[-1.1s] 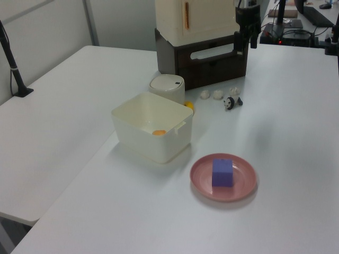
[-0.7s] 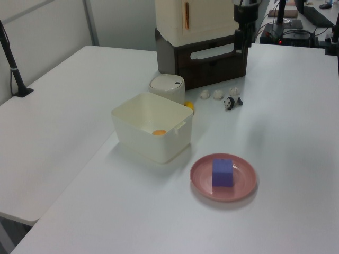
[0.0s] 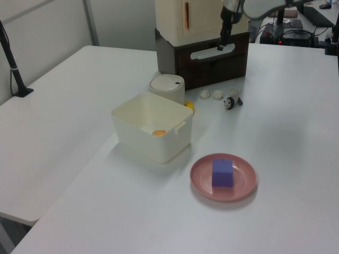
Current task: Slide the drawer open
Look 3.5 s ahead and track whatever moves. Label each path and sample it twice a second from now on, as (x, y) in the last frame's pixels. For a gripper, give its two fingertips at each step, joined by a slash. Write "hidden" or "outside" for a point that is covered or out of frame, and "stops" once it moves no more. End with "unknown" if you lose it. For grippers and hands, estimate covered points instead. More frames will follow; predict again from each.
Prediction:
dark brown drawer with white handle: (211, 50) (211, 50) (211, 50) (212, 51) (215, 55) (217, 60) stops
gripper: (223, 34)/(221, 49) (218, 40)/(217, 55) (214, 54)/(215, 69) (213, 58)/(214, 65) (220, 65)/(221, 69) (219, 69)/(219, 79) (219, 62)/(216, 77) (235, 63)/(223, 75)

